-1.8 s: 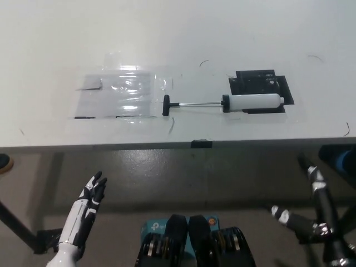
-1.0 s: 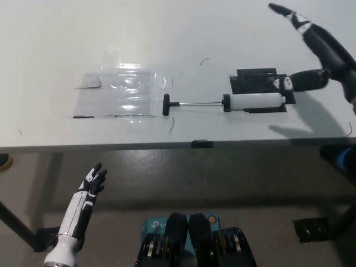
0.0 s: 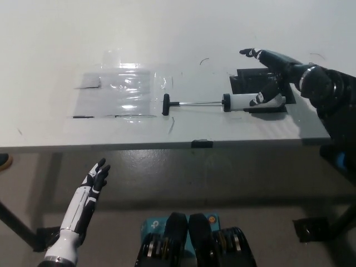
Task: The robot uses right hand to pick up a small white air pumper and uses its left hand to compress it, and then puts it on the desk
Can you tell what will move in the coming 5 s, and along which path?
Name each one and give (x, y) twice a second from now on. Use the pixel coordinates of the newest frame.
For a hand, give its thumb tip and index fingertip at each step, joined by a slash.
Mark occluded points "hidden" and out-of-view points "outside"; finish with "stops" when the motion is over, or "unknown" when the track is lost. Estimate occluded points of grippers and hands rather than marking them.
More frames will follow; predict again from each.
white air pump with black handle: (228, 102) (228, 102) (228, 102) (228, 102) (232, 93) (235, 82) (238, 70) (230, 85) (218, 106) (209, 121) (207, 127)
left robot hand: (101, 175)/(104, 159) (102, 175)/(105, 159) (100, 173)/(102, 157) (102, 173)/(104, 155) (102, 170)/(104, 151) (103, 164)/(106, 144) (102, 161)/(106, 142) (98, 157)/(104, 136) (70, 113)/(75, 79) (66, 86)/(73, 38) (99, 98)/(110, 46)
right robot hand: (250, 104)/(240, 52) (254, 112)/(245, 65) (249, 115)/(240, 71) (245, 117)/(241, 76) (247, 109)/(247, 78) (248, 102)/(250, 76) (252, 93)/(257, 68) (246, 105)/(249, 79) (242, 123)/(235, 95) (240, 136)/(226, 108) (238, 143)/(223, 116)

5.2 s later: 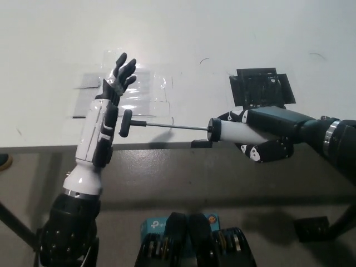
white air pump with black handle: (206, 129) (205, 129) (200, 132) (194, 135) (191, 136) (198, 134) (228, 111) (257, 77) (255, 74) (258, 88) (260, 86)
left robot hand: (113, 106)/(125, 54) (121, 105)/(131, 57) (125, 103)/(135, 54) (133, 103)/(144, 54) (143, 104)/(154, 56) (137, 105)/(148, 58) (104, 111)/(115, 69) (92, 148)/(101, 111) (95, 160)/(102, 125) (96, 159)/(103, 123) (95, 158)/(102, 122)
right robot hand: (236, 145)/(221, 117) (234, 145)/(220, 117) (223, 148)/(203, 119) (210, 149)/(187, 121) (199, 150)/(182, 122) (203, 148)/(189, 122) (234, 126)/(209, 99) (258, 91)/(244, 63) (254, 89)/(245, 62) (251, 100)/(239, 64) (258, 92)/(242, 49)

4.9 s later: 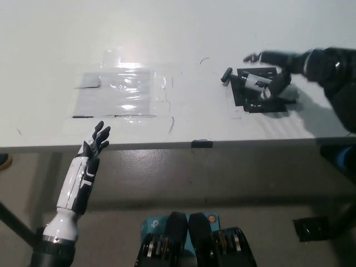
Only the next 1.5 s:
left robot hand: (95, 157)/(102, 122) (96, 159)/(102, 123) (97, 161)/(103, 127) (94, 166)/(104, 133)
right robot hand: (260, 97)/(244, 60) (250, 72)/(235, 3) (234, 202)/(227, 130) (247, 202)/(269, 133)

